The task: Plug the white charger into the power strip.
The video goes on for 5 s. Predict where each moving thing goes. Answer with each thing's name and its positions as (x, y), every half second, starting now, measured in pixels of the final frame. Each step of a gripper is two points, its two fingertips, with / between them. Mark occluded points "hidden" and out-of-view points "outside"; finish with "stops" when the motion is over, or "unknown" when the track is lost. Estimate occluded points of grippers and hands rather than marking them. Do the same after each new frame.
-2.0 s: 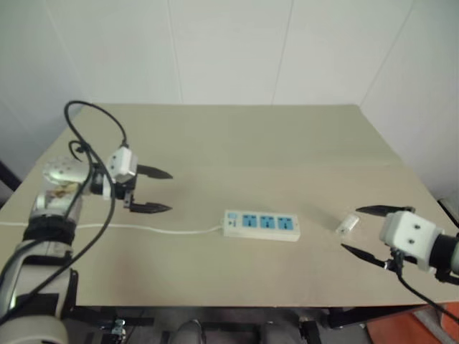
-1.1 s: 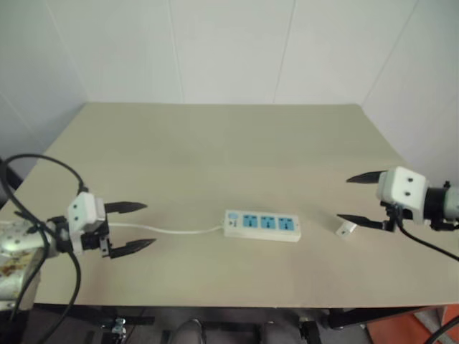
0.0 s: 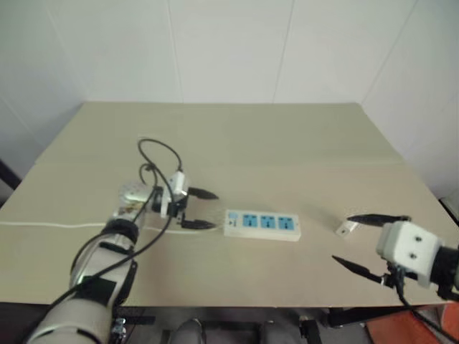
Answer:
white power strip with blue sockets: (262, 225) (262, 225) (262, 225) (262, 226) (263, 230) (263, 234) (261, 236) (260, 238) stops
white charger: (347, 225) (347, 225) (347, 225) (347, 225) (347, 225) (347, 225) (345, 223) (342, 222) (340, 222) (339, 222) (333, 213)
left gripper: (219, 198)/(217, 226) (240, 208)/(237, 236) (241, 208)/(241, 236) (240, 209)/(242, 236) (240, 213)/(242, 240) (239, 217)/(241, 244) (236, 219)/(238, 246) (236, 221)/(237, 249) (234, 222)/(236, 250) stops
right gripper: (346, 219)/(331, 256) (372, 234)/(351, 272) (377, 238)/(355, 276) (379, 241)/(357, 279) (373, 228)/(365, 264) (367, 215)/(373, 250) (352, 208)/(369, 238) (331, 218)/(356, 238) (321, 220)/(346, 237) (326, 225)/(338, 231) (321, 215)/(332, 222)

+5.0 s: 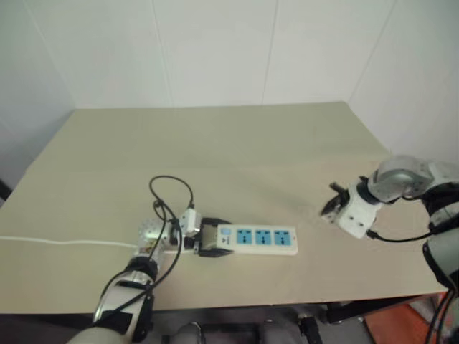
white power strip with blue sockets: (257, 239) (254, 238) (251, 238) (245, 236) (242, 236) stops
white charger: (333, 213) (300, 207) (266, 200) (248, 209) (232, 220) (230, 221) (231, 220) (230, 224) stops
left gripper: (232, 224)/(234, 252) (229, 223)/(231, 250) (226, 222)/(229, 249) (221, 221)/(224, 248) (216, 224)/(222, 249) stops
right gripper: (321, 215)/(332, 222) (291, 202)/(296, 211) (261, 189)/(259, 199) (242, 195)/(239, 207) (226, 209)/(223, 220) (223, 210)/(221, 222) (224, 209)/(222, 221) (224, 214)/(222, 226) (223, 214)/(220, 226) (224, 214)/(221, 229) (228, 211)/(226, 239)

